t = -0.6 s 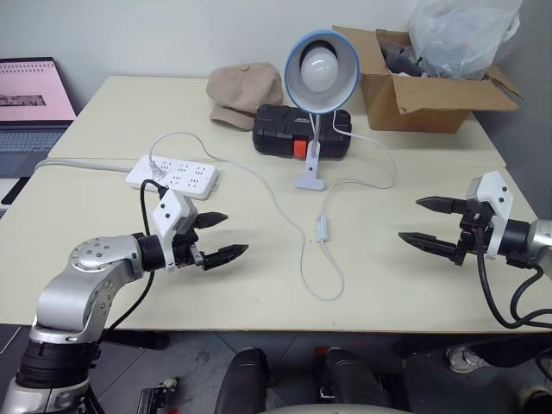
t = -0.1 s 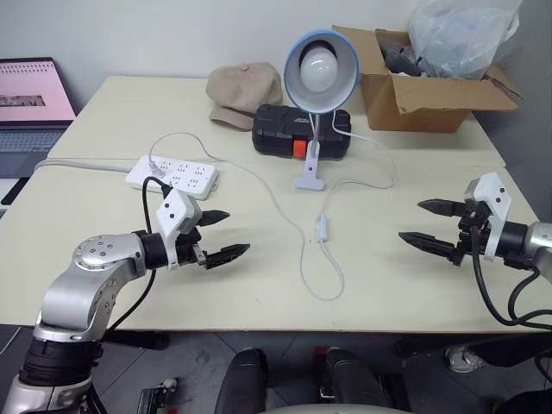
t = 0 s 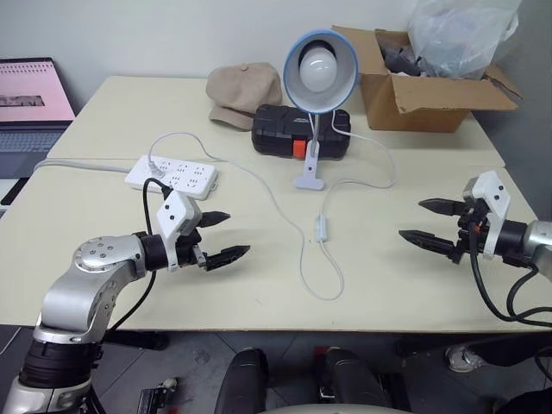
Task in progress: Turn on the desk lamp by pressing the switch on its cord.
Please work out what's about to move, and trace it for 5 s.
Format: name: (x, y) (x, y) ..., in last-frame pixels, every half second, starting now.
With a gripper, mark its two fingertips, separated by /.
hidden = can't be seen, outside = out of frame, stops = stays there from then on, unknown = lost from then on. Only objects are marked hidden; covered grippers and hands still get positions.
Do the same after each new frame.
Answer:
white inline cord switch: (322, 229) (322, 229) (322, 229) (322, 229) (321, 228) (320, 228) (323, 222) (333, 197) (337, 191) (335, 194) (331, 197)
left gripper: (231, 216)/(251, 247) (240, 221)/(256, 257) (249, 226)/(261, 265) (255, 229)/(267, 269) (254, 231)/(266, 271) (254, 231)/(266, 271) (252, 223)/(266, 262) (252, 181)/(271, 214) (294, 179)/(308, 202) (318, 191)/(329, 210) (328, 197)/(340, 214)
right gripper: (418, 203)/(398, 231) (376, 211)/(363, 223) (337, 218)/(331, 216) (316, 218)/(310, 216) (312, 216)/(304, 214) (310, 216)/(303, 216) (318, 210)/(315, 208) (328, 183)/(326, 181) (332, 170)/(328, 171) (329, 171)/(324, 173) (325, 173)/(321, 175)

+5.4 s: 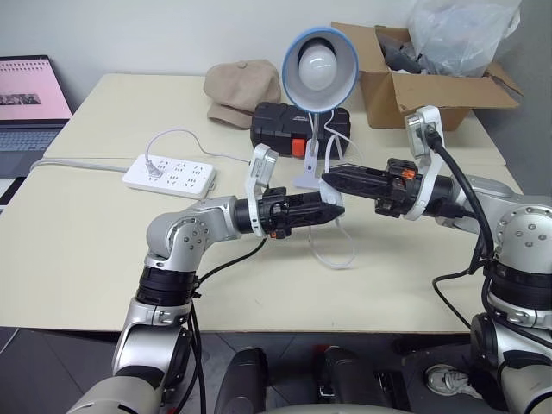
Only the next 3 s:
white inline cord switch: (331, 197) (330, 198) (328, 200) (345, 202) (349, 214) (322, 215) (322, 215)
left gripper: (335, 199)/(345, 210) (338, 203)/(344, 208) (329, 198)/(338, 210) (302, 203)/(310, 243) (292, 216)/(300, 260) (274, 204)/(288, 244) (246, 201)/(261, 239)
right gripper: (325, 173)/(321, 176) (325, 173)/(321, 176) (321, 175)/(317, 178) (340, 183)/(337, 182) (345, 200)/(342, 198) (346, 188)/(339, 179) (393, 174)/(373, 198)

